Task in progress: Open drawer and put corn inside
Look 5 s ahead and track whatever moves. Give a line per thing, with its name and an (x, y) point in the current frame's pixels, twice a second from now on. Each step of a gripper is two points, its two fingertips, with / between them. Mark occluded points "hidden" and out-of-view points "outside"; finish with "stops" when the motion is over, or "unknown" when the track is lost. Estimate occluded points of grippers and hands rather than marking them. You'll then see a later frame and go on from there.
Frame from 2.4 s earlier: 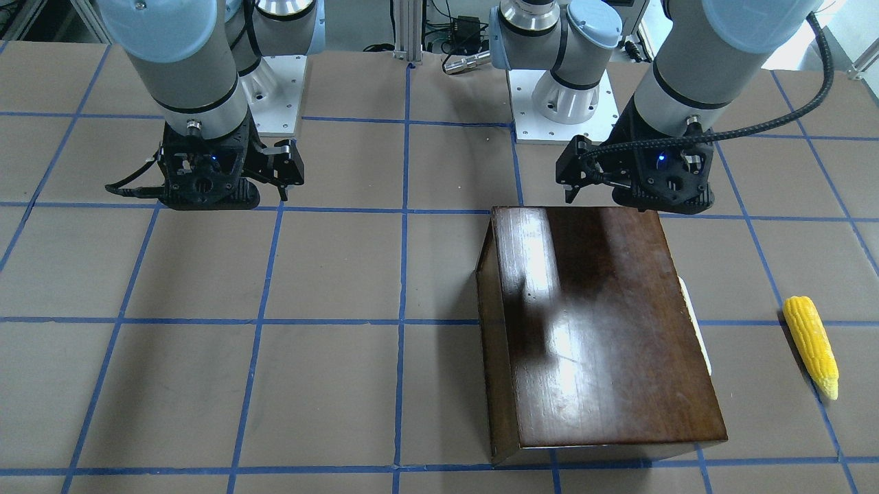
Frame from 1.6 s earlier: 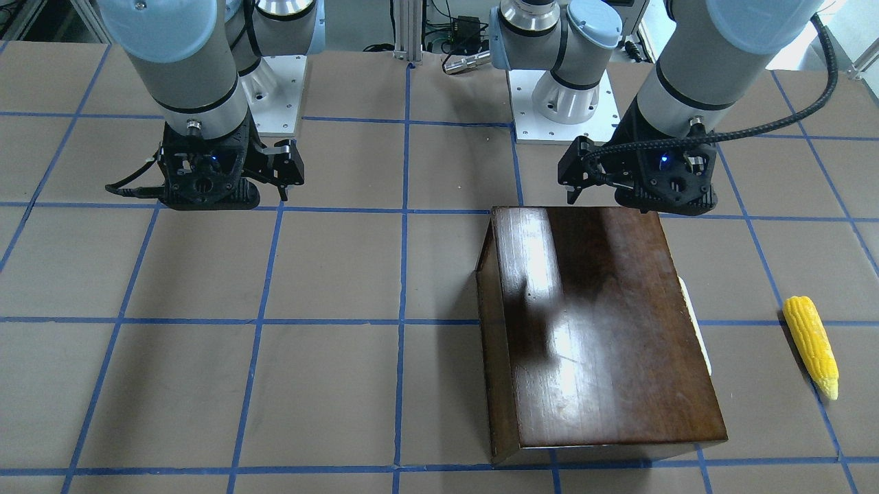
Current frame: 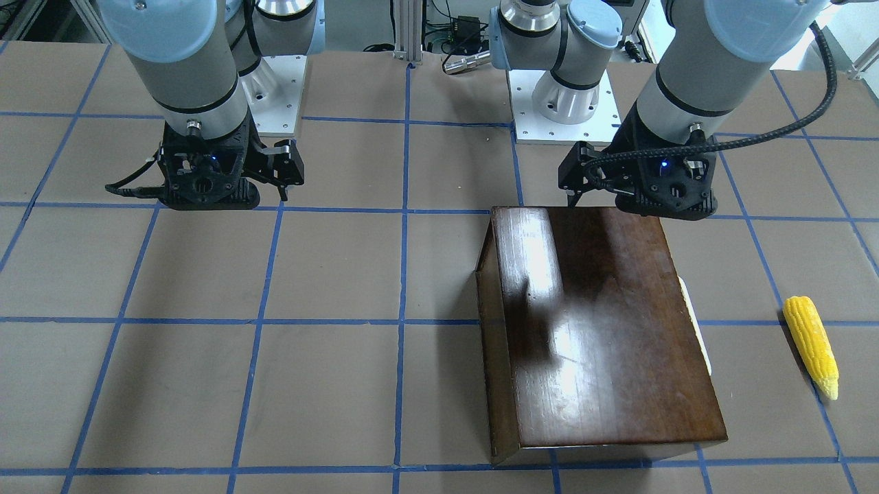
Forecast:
robot's left gripper: (637, 211)/(571, 203) (638, 211)/(572, 203) (639, 211)/(573, 204) (639, 212)/(573, 204) (639, 212)/(573, 204) (640, 215)/(574, 207) (662, 221)/(596, 215) (716, 225)/(652, 224) (787, 234)/(726, 229) (820, 264)/(762, 253) (802, 311)/(752, 299)

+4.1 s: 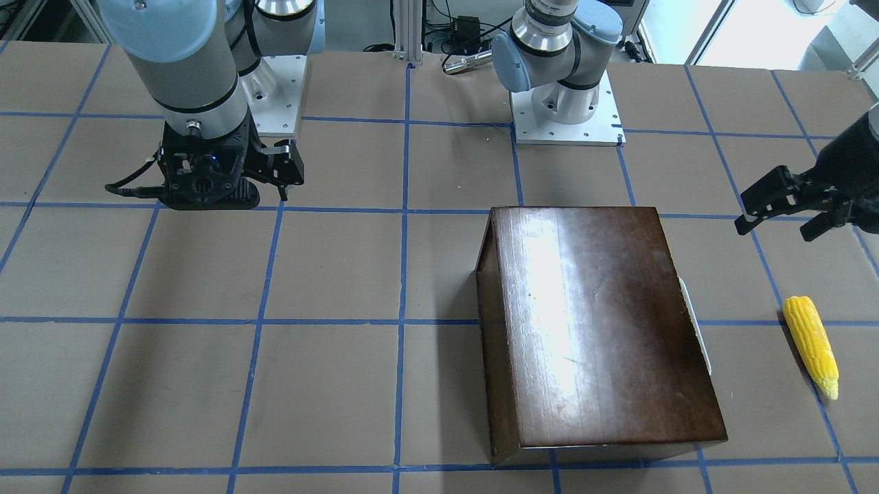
robot's left gripper: (799, 238)/(739, 231) (820, 278)/(764, 267) (793, 317)/(746, 305) (762, 329)/(722, 319) (741, 333)/(705, 324) (724, 339)/(691, 330) (710, 336)/(678, 328) (705, 337)/(674, 329) (705, 338)/(674, 331) (711, 341)/(679, 333) (717, 339)/(684, 332)

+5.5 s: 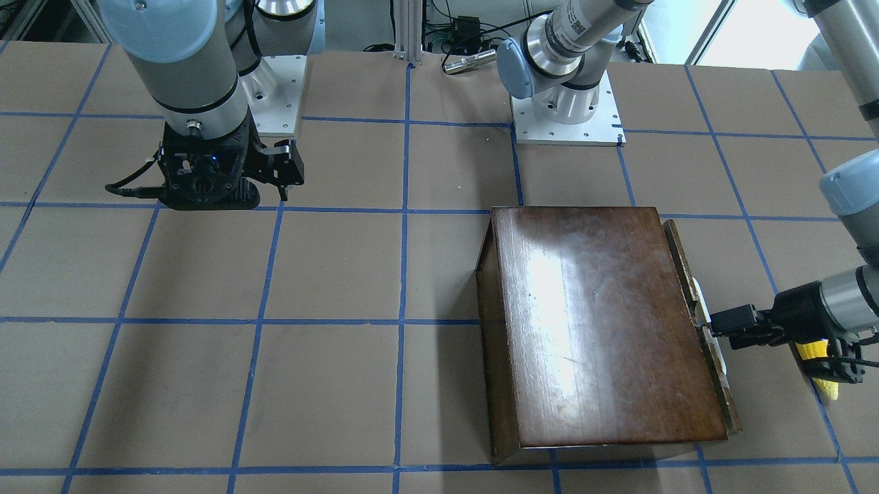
wooden drawer with white handle: (699, 327) (703, 327) (708, 327) (712, 328) (717, 328) (723, 329) (729, 330) (736, 330) (744, 331) stops
dark wooden cabinet: (593, 335) (593, 335) (593, 335) (593, 335) (595, 335) (596, 336) (599, 336) (605, 336) (611, 336) stops
robot's left gripper: (727, 343)/(693, 336) (729, 345)/(695, 337) (739, 347)/(703, 339) (754, 346)/(719, 339) (762, 346)/(727, 338) (771, 343)/(736, 336) (785, 349)/(748, 342) (795, 350)/(758, 342) (811, 352)/(772, 344) (823, 349)/(784, 341) (847, 343)/(806, 336)

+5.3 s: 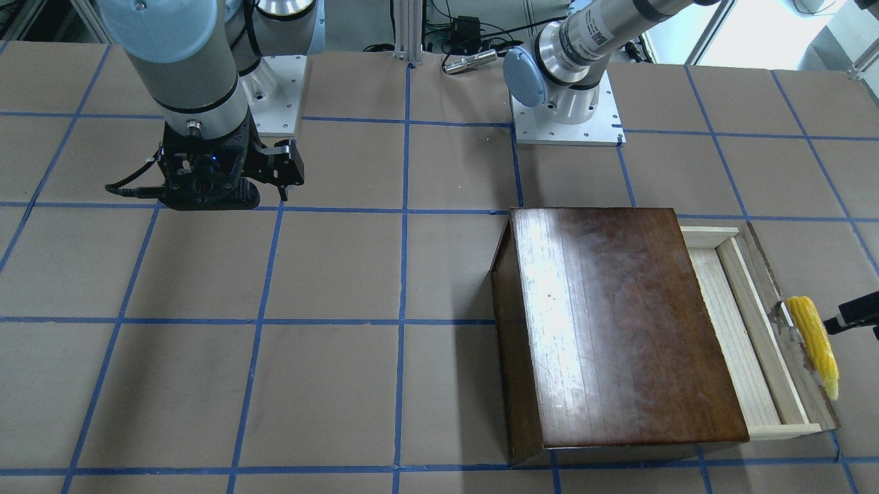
yellow corn cob: (812, 346) (812, 346) (812, 346) (812, 346) (812, 346) (834, 344) (855, 341) (877, 339) (838, 338) (778, 336) (755, 338)
robot's left gripper: (872, 335)/(827, 329) (871, 328)/(829, 326) (854, 335)/(811, 334) (836, 337)/(794, 337) (823, 341)/(785, 342) (823, 344)/(803, 344) (872, 347)/(849, 347) outside (847, 333)/(829, 332) (778, 330)/(762, 330) (753, 330)/(738, 330)

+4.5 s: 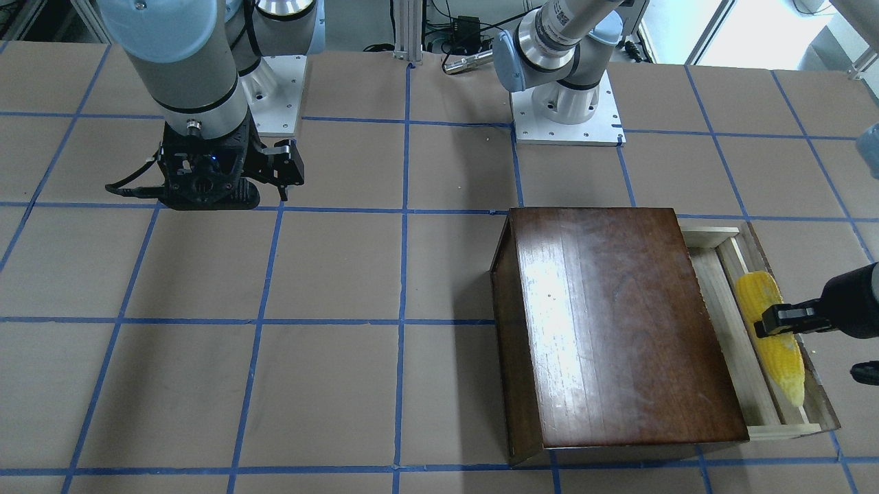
yellow corn cob: (772, 336) (753, 338) (742, 343) (737, 350) stops
robot's left gripper: (774, 330)/(759, 330) (751, 330)/(736, 330) (740, 341)/(726, 342) (739, 346)/(714, 348) (761, 335)/(713, 337) (783, 309)/(727, 310) (752, 290)/(685, 287) (690, 263)/(622, 258) (639, 225)/(575, 223) (623, 204)/(560, 203) (624, 205)/(561, 204)

